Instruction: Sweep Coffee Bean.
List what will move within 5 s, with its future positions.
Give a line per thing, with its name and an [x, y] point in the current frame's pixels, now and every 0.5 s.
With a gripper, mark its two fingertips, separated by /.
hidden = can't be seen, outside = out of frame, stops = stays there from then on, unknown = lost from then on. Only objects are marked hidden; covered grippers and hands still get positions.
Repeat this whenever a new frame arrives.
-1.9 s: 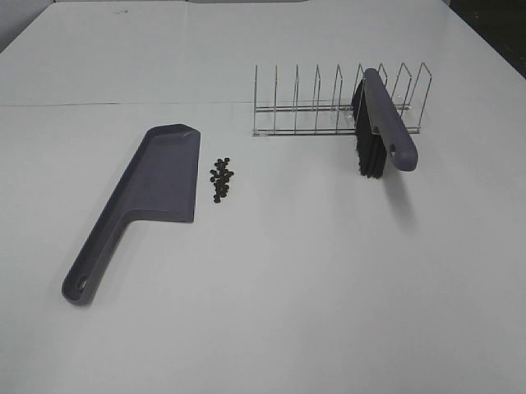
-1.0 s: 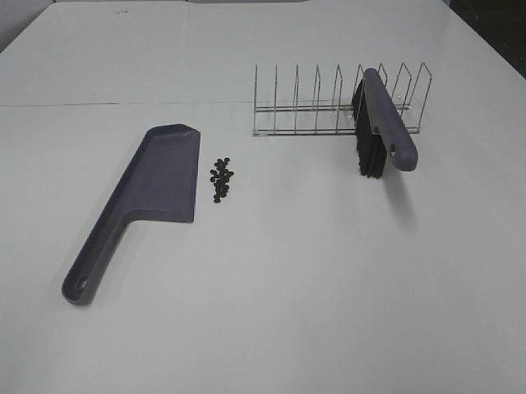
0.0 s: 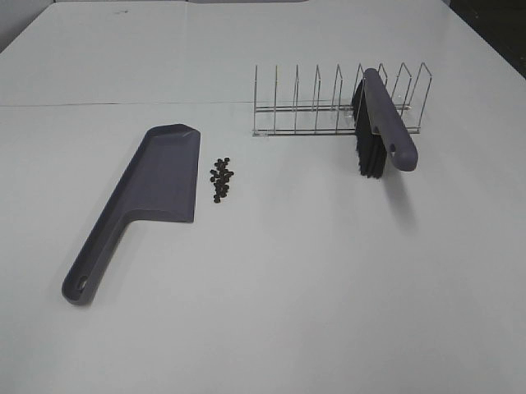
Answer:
left gripper: outside outside outside outside outside outside outside outside outside [35, 212]/[98, 213] [56, 235]/[116, 239]

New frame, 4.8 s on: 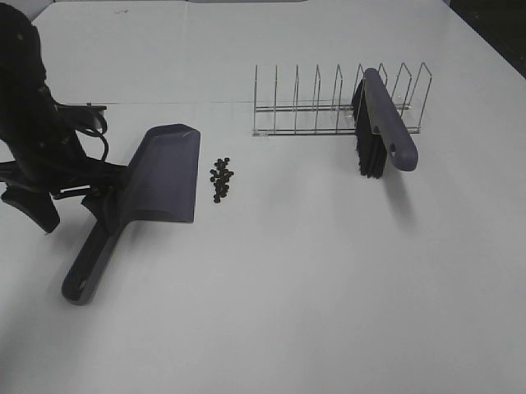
gray-purple dustpan: [140, 201] [140, 201] [140, 202] [137, 199] [125, 188] [117, 177] [119, 175] [120, 175] [120, 175] [123, 171] [125, 168]
left gripper: [50, 231]/[112, 235] [64, 241]/[123, 246] [82, 245]/[117, 249] [86, 245]/[111, 247] [73, 234]/[99, 236] [64, 224]/[91, 227] [65, 222]/[93, 225] [66, 222]/[94, 224] [66, 222]/[94, 224] [69, 219]/[96, 221] [71, 216]/[98, 219]
right gripper: outside outside outside outside outside outside outside outside [435, 6]/[505, 12] [387, 37]/[450, 38] [355, 89]/[408, 88]

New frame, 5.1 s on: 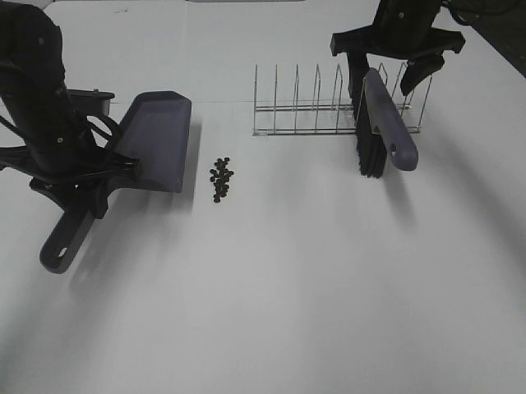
gray-purple dustpan: [125, 167] [126, 166] [127, 166] [127, 166] [124, 169] [119, 176] [119, 195] [122, 217] [130, 224] [138, 223] [141, 223]
gray-purple brush with black bristles: [381, 126] [380, 125] [382, 123] [388, 90] [388, 54] [367, 57] [359, 87] [362, 112] [356, 137] [315, 165] [241, 198]
left gripper: [71, 216]/[99, 218] [72, 215]/[100, 217] [72, 214]/[100, 217] [72, 214]/[100, 217] [70, 216]/[98, 219] [63, 221]/[92, 223] [62, 242]/[91, 245] [64, 267]/[94, 271] [74, 275]/[103, 278] [82, 274]/[111, 277] [86, 273]/[115, 277]
right gripper: [353, 97]/[404, 95] [359, 116]/[399, 114] [366, 128]/[394, 125] [374, 100]/[399, 97] [371, 62]/[399, 58] [343, 66]/[375, 60] [335, 98]/[366, 92] [340, 121]/[368, 115] [336, 147]/[362, 139] [296, 175]/[321, 167] [221, 206]/[245, 198]

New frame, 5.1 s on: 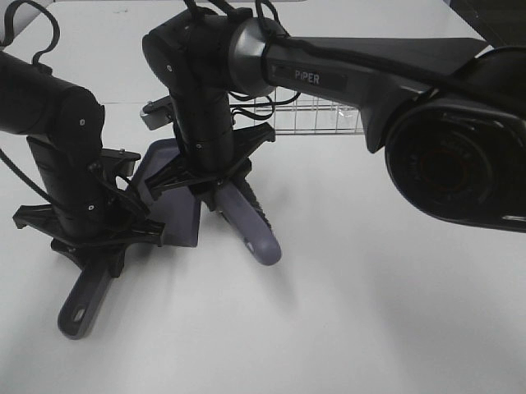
gray-purple brush with black bristles: [231, 203] [240, 135] [249, 67] [348, 32] [440, 85] [446, 132] [428, 135] [409, 115] [401, 131] [399, 110] [388, 117]
right gripper: [211, 210]/[235, 202] [217, 143]/[244, 135] [224, 75]/[253, 67] [323, 40]/[355, 34] [422, 95]/[454, 91] [427, 144]/[458, 141] [407, 146]/[435, 142] [391, 126]/[418, 123] [385, 141]/[411, 137] [382, 120]/[408, 117] [373, 125]/[398, 122]

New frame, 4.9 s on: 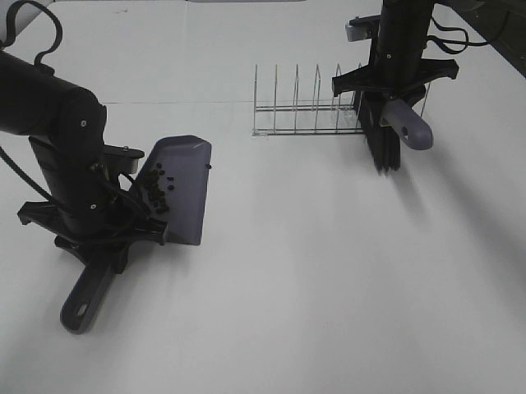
gray-purple dustpan: [145, 219] [145, 219] [145, 219] [146, 219] [147, 216] [149, 213] [162, 206] [180, 198] [192, 196] [190, 198] [186, 201]
pile of dark coffee beans: [155, 188] [155, 188] [155, 188] [155, 188] [156, 185] [158, 182] [168, 178] [185, 172] [195, 170] [194, 174] [190, 177]
left gripper: [90, 270]/[118, 273] [90, 270]/[118, 273] [90, 270]/[118, 273] [90, 270]/[118, 273] [91, 267]/[119, 270] [93, 263]/[121, 266] [110, 254]/[136, 257] [130, 245]/[156, 247] [144, 242]/[169, 244] [129, 255]/[164, 258] [96, 241]/[142, 247]
right gripper: [373, 126]/[398, 123] [372, 116]/[397, 113] [366, 109]/[404, 105] [362, 102]/[414, 99] [392, 108]/[453, 105] [424, 117]/[491, 114] [490, 167]/[514, 166] outside outside outside outside

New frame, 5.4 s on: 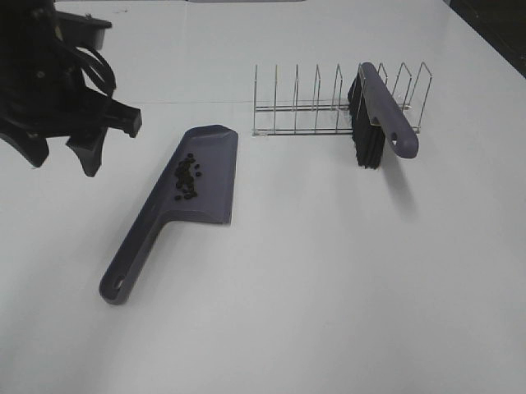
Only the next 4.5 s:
left gripper: [38, 167]/[90, 176] [0, 194]/[39, 202] outside outside outside outside outside outside outside outside

